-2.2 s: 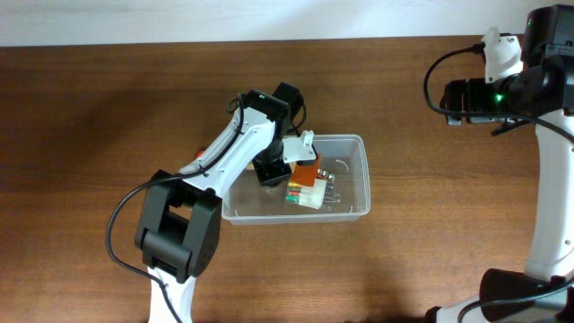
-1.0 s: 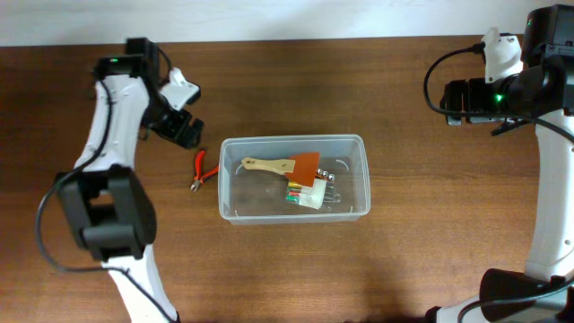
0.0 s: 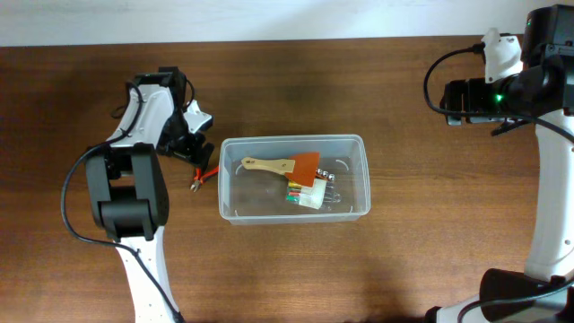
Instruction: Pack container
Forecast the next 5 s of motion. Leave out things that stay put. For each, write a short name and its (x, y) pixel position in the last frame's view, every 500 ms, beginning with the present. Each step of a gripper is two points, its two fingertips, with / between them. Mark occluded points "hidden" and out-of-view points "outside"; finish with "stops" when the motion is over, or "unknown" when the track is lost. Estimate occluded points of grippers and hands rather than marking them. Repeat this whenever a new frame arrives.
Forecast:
red-handled pliers: (204, 171) (198, 173) (194, 174) (190, 175) (190, 120) (267, 140) (280, 173) (274, 191) stops
robot's left gripper: (171, 157)/(204, 170) (176, 163)/(197, 173) (184, 168)/(188, 170) (186, 169)/(188, 170) (181, 105)/(184, 106) (280, 122)/(281, 125) (284, 164)/(285, 166) (274, 163)/(283, 178) (204, 57)/(246, 80) (126, 65)/(176, 72) (120, 129)/(173, 131)
robot's right gripper: (441, 106)/(492, 102) (441, 106)/(492, 102) (441, 106)/(492, 102) (441, 106)/(492, 102) (441, 106)/(492, 102) (441, 106)/(492, 102) (441, 106)/(492, 102) (441, 106)/(492, 102) (436, 44)/(489, 35) (447, 46)/(502, 38) (451, 144)/(512, 140)

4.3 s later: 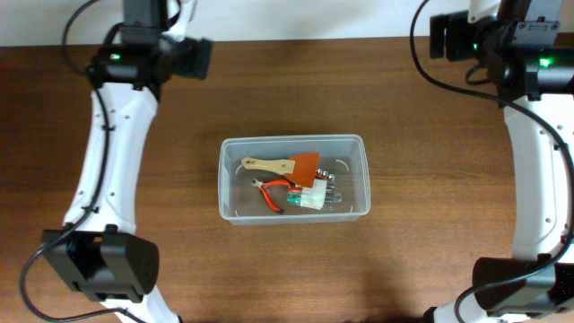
robot's left gripper: (150, 46)/(198, 58) (114, 89)/(169, 93) (120, 177)/(173, 176) (104, 185)/(158, 179) (104, 185)/(158, 179) (104, 185)/(158, 179) (104, 185)/(158, 179) (103, 186)/(158, 179) (103, 186)/(158, 179) (103, 186)/(158, 179) (136, 221)/(190, 226)
robot's right gripper: (434, 30)/(489, 20) (467, 85)/(530, 81) (436, 210)/(492, 206) (435, 212)/(492, 208) (436, 212)/(492, 208) (428, 230)/(486, 224) (409, 196)/(463, 189) (399, 200)/(447, 194) stops

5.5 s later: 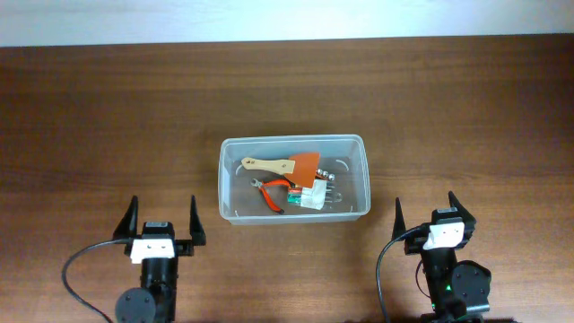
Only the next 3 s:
robot's left gripper: (138, 198)/(191, 198) (151, 203)/(201, 207) (157, 204)/(205, 206) stops

